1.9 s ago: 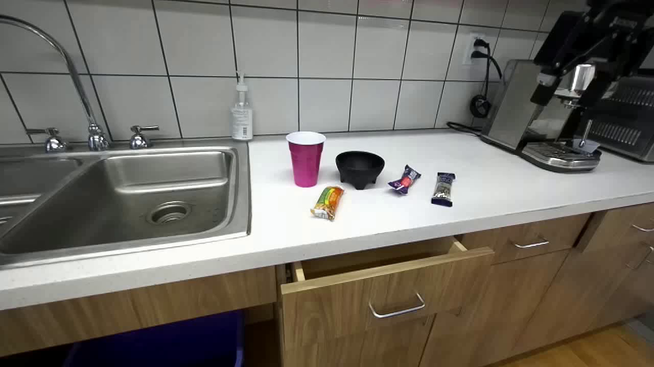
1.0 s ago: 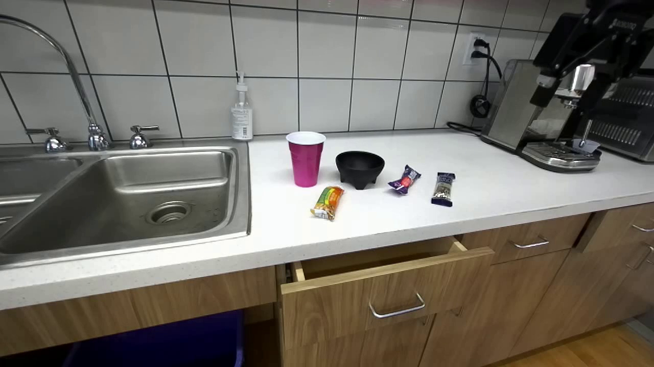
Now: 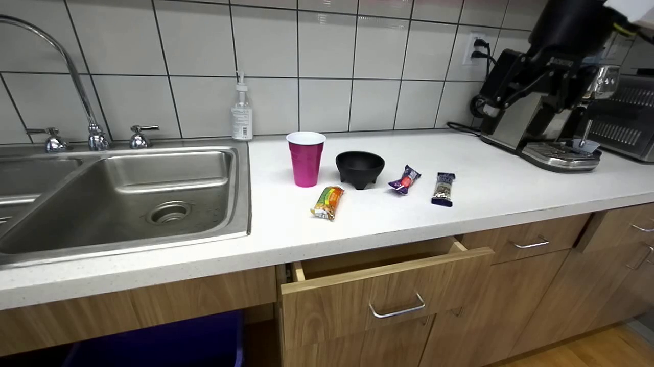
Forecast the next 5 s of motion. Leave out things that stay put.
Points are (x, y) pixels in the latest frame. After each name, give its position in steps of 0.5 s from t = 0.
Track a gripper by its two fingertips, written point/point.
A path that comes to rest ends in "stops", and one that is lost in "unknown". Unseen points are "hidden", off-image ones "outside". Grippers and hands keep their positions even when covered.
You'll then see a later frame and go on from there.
gripper: (530, 134)/(487, 132) (503, 155)/(459, 154) (474, 171)/(431, 170) (454, 181)/(412, 181) (444, 194)/(402, 194) (440, 204)/(397, 204) (447, 218)/(404, 220) (448, 231)/(407, 236) (442, 234)/(402, 241) (437, 238)/(397, 244) (435, 244)/(394, 250)

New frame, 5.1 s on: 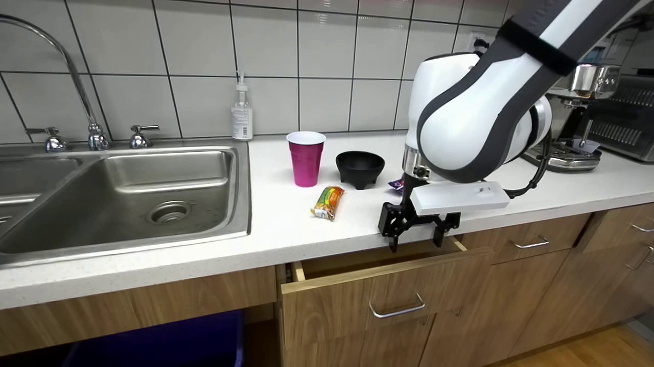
gripper: (435, 245)/(394, 250) (435, 245)/(395, 250) (433, 242)/(394, 250) (429, 247)/(389, 255) (433, 253)/(394, 261) (434, 254)/(394, 262) (434, 254)/(394, 261) (435, 255)/(396, 263) (434, 255)/(395, 263) (430, 251)/(391, 259) (429, 257)/(391, 265)

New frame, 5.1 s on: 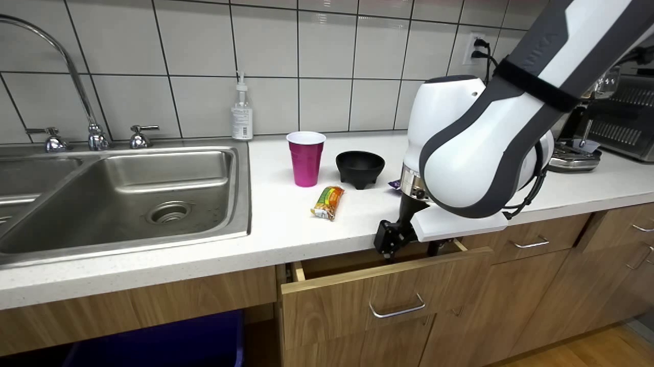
wooden drawer with metal handle: (380, 285) (380, 286) (382, 288) (387, 295) (394, 305) (402, 312) (407, 317) (411, 320) stops
gripper: (429, 258)/(391, 265) (428, 259)/(390, 267) (431, 265)/(392, 274) (438, 275)/(398, 285) (451, 290)/(409, 302) (463, 305)/(419, 318) (473, 317)/(427, 333) (478, 325)/(432, 341) (472, 316)/(426, 332) (453, 274)/(407, 286) (427, 234)/(383, 243)

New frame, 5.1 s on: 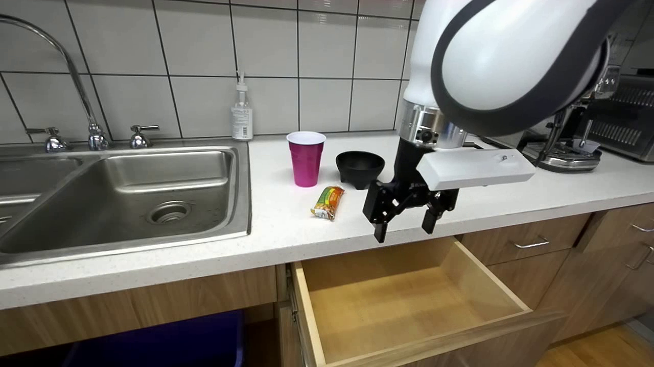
gripper: (424, 230)/(380, 239) (404, 207)/(361, 214) (381, 200)/(338, 206) (364, 199)/(322, 203) (345, 198)/(303, 199) (337, 199)/(295, 199) (334, 199)/(293, 198) (332, 199)/(291, 197) (333, 200)/(292, 198) (333, 197)/(294, 193) (329, 200)/(288, 193)

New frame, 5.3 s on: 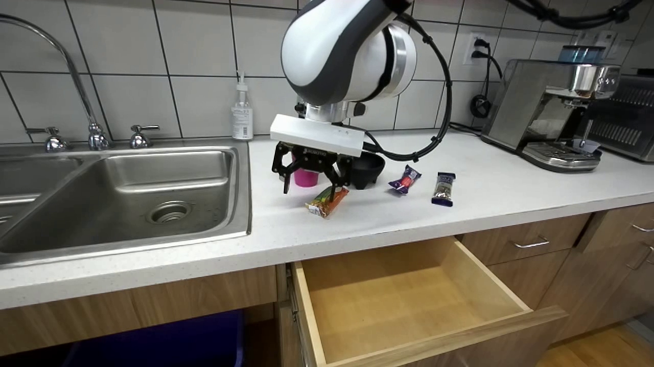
orange and green granola bar: (327, 201) (327, 201) (327, 201) (327, 201) (327, 201) (327, 201) (327, 201) (324, 200) (318, 200) (310, 203) (316, 215)
gripper: (329, 200)/(287, 192) (342, 200)/(301, 193) (347, 199)/(307, 192) (350, 199)/(310, 192) (350, 199)/(310, 192) (350, 199)/(311, 192) (347, 200)/(311, 194) (335, 202)/(318, 200) (328, 201)/(310, 199) (320, 203)/(301, 201) (326, 216)/(306, 215)

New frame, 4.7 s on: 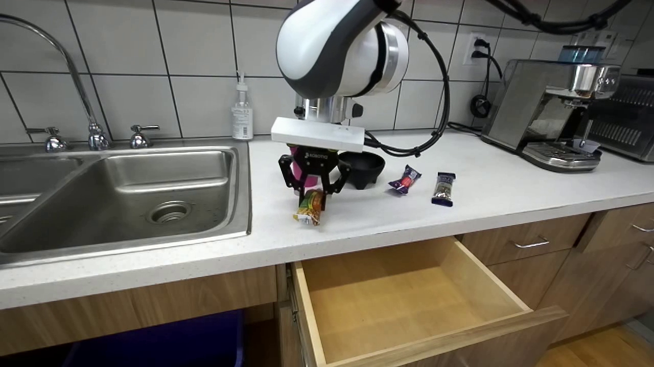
orange and green granola bar: (311, 207) (321, 222) (337, 240) (355, 258) (373, 276) (368, 294) (360, 313) (352, 331) stops
gripper: (321, 208)/(302, 206) (331, 223)/(311, 222) (345, 239)/(323, 239) (366, 260)/(343, 263) (380, 277)/(356, 282) (384, 279)/(361, 285) (394, 272)/(349, 283) (388, 251)/(337, 263) (390, 227)/(340, 238) (395, 205)/(348, 217) (405, 198)/(359, 207)

